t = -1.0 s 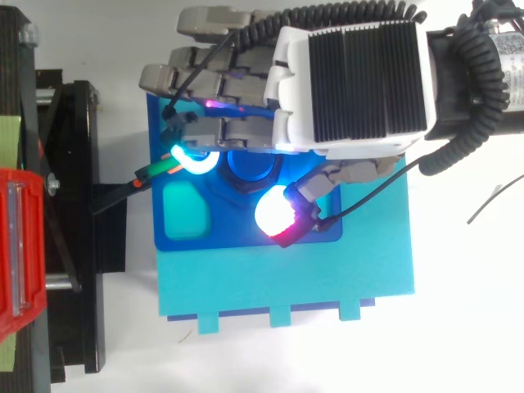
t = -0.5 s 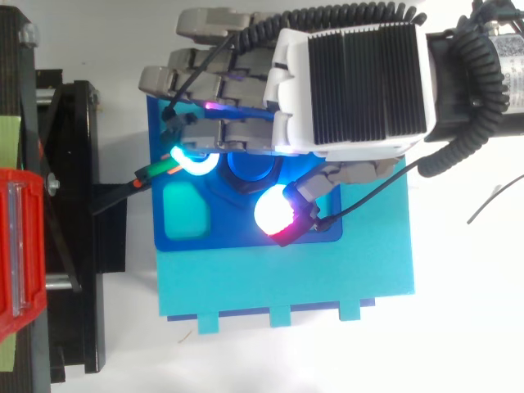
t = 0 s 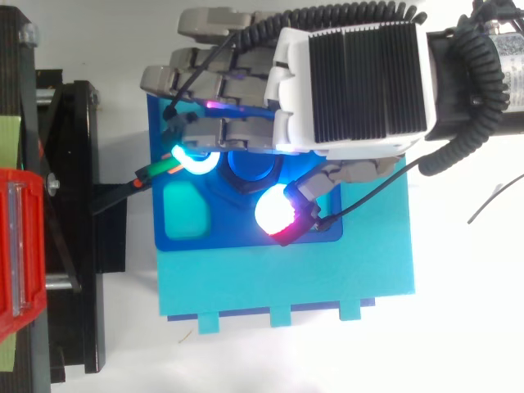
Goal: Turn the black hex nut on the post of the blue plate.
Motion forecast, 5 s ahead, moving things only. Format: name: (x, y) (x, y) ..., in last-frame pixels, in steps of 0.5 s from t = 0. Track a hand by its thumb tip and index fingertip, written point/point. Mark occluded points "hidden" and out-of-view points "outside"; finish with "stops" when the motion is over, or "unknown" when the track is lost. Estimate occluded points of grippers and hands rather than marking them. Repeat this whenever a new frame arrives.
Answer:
five-fingered robot hand: (270, 214)/(192, 160) (268, 218)/(188, 163) (266, 221)/(184, 166) (286, 229)/(198, 165) (330, 231)/(236, 158) (410, 248)/(295, 155) (444, 276)/(305, 184) (450, 284)/(303, 192) stops

